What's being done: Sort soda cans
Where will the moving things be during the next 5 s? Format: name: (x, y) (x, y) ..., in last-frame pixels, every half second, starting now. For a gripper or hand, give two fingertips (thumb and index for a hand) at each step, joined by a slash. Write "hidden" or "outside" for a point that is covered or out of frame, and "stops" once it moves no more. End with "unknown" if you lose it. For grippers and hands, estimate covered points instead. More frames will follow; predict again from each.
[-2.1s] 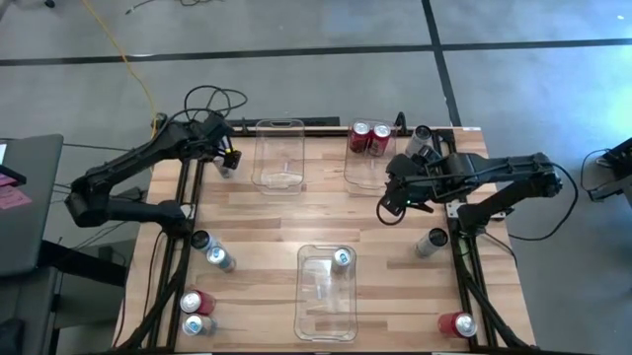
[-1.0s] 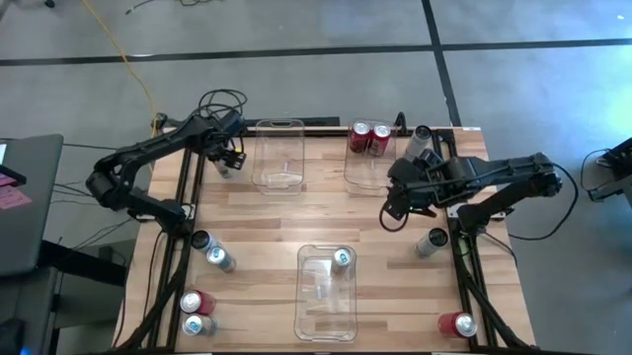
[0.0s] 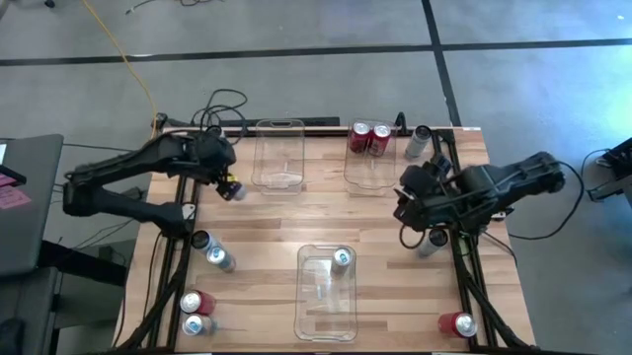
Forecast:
silver and blue soda can: (235, 189) (262, 203) (286, 229) (310, 255) (316, 258) (320, 262) hidden hidden hidden hidden hidden
robot's left gripper: (220, 172)/(232, 183) (253, 183)/(260, 198) (293, 206)/(291, 226) (311, 233)/(305, 253) (319, 239)/(312, 257) (326, 242)/(319, 259) (324, 241)/(317, 261) (326, 240)/(318, 262) (325, 240)/(318, 262) (326, 240)/(318, 261) (321, 235)/(312, 260)
robot's right gripper: (395, 189)/(408, 171) (402, 189)/(415, 171) (403, 189)/(416, 172) (403, 188)/(417, 171) (403, 188)/(417, 172) (403, 188)/(416, 172) (402, 189)/(416, 172) (401, 189)/(415, 172) (400, 193)/(413, 176) (401, 200)/(413, 182) (402, 202)/(413, 184)

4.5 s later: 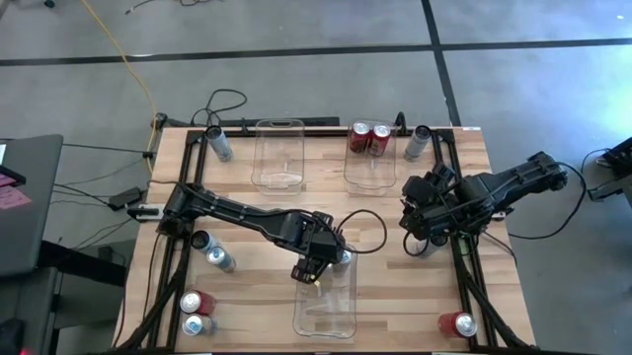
human hand: outside outside outside outside outside outside outside (503, 28)/(495, 33) (542, 110)/(531, 116) (559, 181)/(553, 187) outside
robot's left gripper: (326, 240)/(318, 261) (321, 235)/(312, 260) (310, 200)/(308, 228) (294, 189)/(293, 218) (282, 180)/(285, 209) (272, 184)/(275, 212) (251, 183)/(257, 209) (239, 224)/(241, 249) (226, 242)/(225, 267) (218, 241)/(217, 265) (220, 244)/(218, 261)
robot's right gripper: (401, 200)/(413, 182) (402, 202)/(413, 184) (413, 228)/(421, 209) (423, 249)/(432, 231) (429, 256)/(440, 239) (445, 272)/(460, 259) (449, 286)/(466, 275) (446, 285)/(462, 272) (435, 277)/(450, 264) (431, 274)/(445, 260) (429, 272)/(444, 259)

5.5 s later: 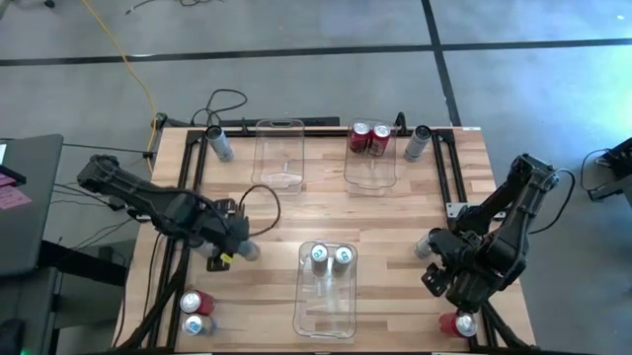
silver and blue soda can: (245, 248) (278, 262) hidden hidden hidden hidden hidden (342, 279) stops
robot's left gripper: (239, 233)/(237, 250) (271, 236)/(267, 254) (301, 266)/(292, 283) (312, 267)/(303, 283) (314, 265)/(306, 282) (315, 264)/(308, 281) (316, 261)/(308, 282) (318, 262)/(311, 283) (345, 278)/(340, 301) (338, 273)/(339, 297) (339, 273)/(342, 295)
robot's right gripper: (427, 269)/(442, 255) (426, 267)/(440, 253) (425, 267)/(440, 253) (424, 266)/(438, 251) (423, 264)/(437, 249) (421, 266)/(435, 251) (420, 268)/(433, 253) (420, 268)/(433, 253) (412, 261)/(424, 245) (405, 263)/(417, 248) (400, 265)/(411, 250)

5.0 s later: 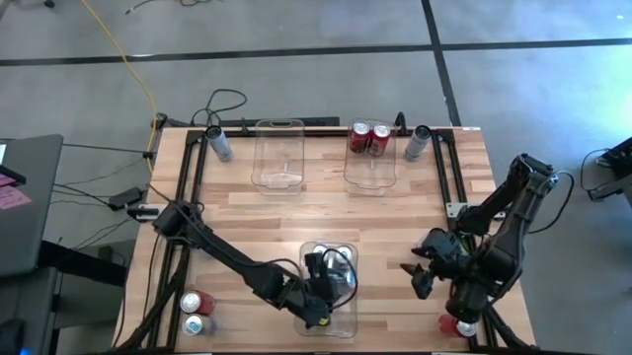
silver and blue soda can: (340, 280) (341, 275) (334, 286) (328, 293) (329, 294) (330, 294) (329, 293) (329, 293) (334, 294) (348, 291) (352, 280)
robot's left gripper: (339, 273)/(342, 295) (336, 265)/(339, 286) (337, 271)/(337, 290) (332, 281)/(326, 300) (326, 285)/(317, 301) (331, 284)/(322, 300) (329, 288)/(320, 304) (328, 287)/(321, 300) (335, 288)/(329, 301) (351, 283)/(346, 298) (348, 270)/(344, 286)
robot's right gripper: (400, 265)/(411, 250) (400, 265)/(411, 250) (400, 264)/(412, 249) (401, 266)/(412, 251) (401, 266)/(412, 251) (396, 261)/(408, 246) (394, 260)/(407, 245) (394, 260)/(406, 245) (394, 260)/(406, 245) (386, 258)/(396, 240) (378, 284)/(388, 262)

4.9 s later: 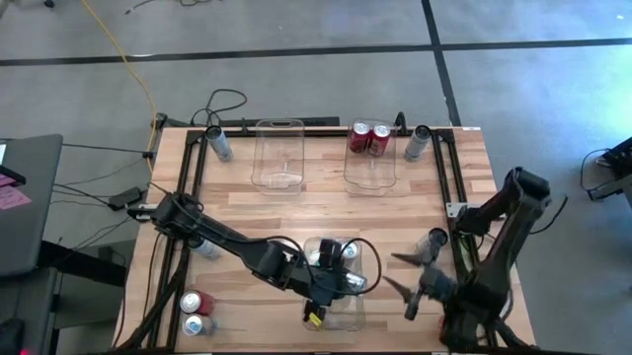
robot's left gripper: (348, 272)/(344, 288) (350, 265)/(346, 281) (349, 268)/(346, 284) (352, 270)/(348, 287) (353, 271)/(349, 288) (351, 271)/(348, 288) (350, 271)/(347, 288) (350, 271)/(347, 288) (354, 272)/(351, 289) (356, 272)/(353, 289) (332, 277)/(327, 298)
robot's right gripper: (382, 276)/(391, 254) (372, 297)/(381, 275) (356, 292)/(365, 270) (361, 295)/(369, 272) (376, 301)/(383, 275) (374, 323)/(376, 288) (366, 314)/(367, 283) (365, 304)/(368, 273) (358, 298)/(363, 267) (358, 292)/(362, 270) (366, 296)/(366, 277)

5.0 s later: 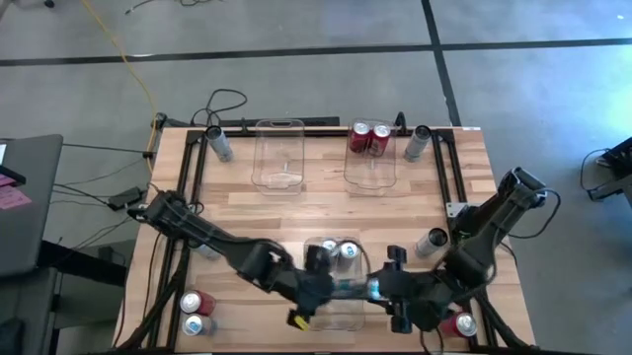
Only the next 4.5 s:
silver and blue soda can: (357, 289) (339, 287) hidden hidden hidden hidden (347, 278) stops
robot's left gripper: (332, 277)/(327, 298) (289, 243)/(291, 263) (281, 236)/(284, 254) (281, 238)/(284, 255) (280, 243)/(282, 260) (252, 227)/(256, 245) (237, 219)/(242, 235) (261, 236)/(264, 253) (259, 249)/(263, 266) (198, 289)/(206, 300)
robot's right gripper: (366, 296)/(366, 277) (345, 291)/(346, 273) (350, 287)/(350, 270) (349, 285)/(350, 267) (349, 287)/(350, 263) (353, 276)/(357, 251) (369, 274)/(376, 247) (381, 272)/(392, 248) (366, 250)/(381, 227) (363, 242)/(378, 219)

